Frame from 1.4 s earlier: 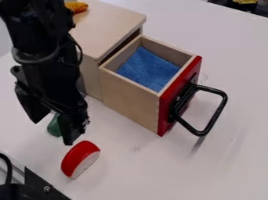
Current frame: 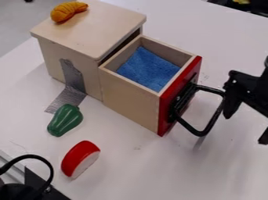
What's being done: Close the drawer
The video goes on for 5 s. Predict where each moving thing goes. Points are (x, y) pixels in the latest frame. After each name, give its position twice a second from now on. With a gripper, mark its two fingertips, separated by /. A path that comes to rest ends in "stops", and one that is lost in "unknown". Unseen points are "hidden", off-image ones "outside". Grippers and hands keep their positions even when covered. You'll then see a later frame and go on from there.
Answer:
red-fronted wooden drawer: (153, 86) (153, 86) (153, 86) (153, 85) (155, 81) (154, 73) (144, 75) (141, 76) (145, 76) (149, 74) (144, 75)
black robot gripper: (227, 118)/(260, 143) (211, 103)/(244, 124) (202, 113)/(230, 130) (202, 124)/(213, 132) (204, 121)/(213, 128) (198, 115)/(206, 121) (180, 122)/(188, 129) (176, 124)/(184, 131) (187, 121)/(196, 127) (199, 115)/(209, 119) (198, 110)/(209, 112)

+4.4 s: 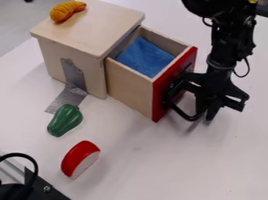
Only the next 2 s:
red-fronted wooden drawer: (149, 74) (145, 75) (127, 66) (111, 59) (100, 55)
black robot gripper: (199, 116)/(209, 120) (199, 111)/(209, 114) (179, 98)/(189, 101) (159, 89)/(169, 92) (147, 84)/(157, 87)

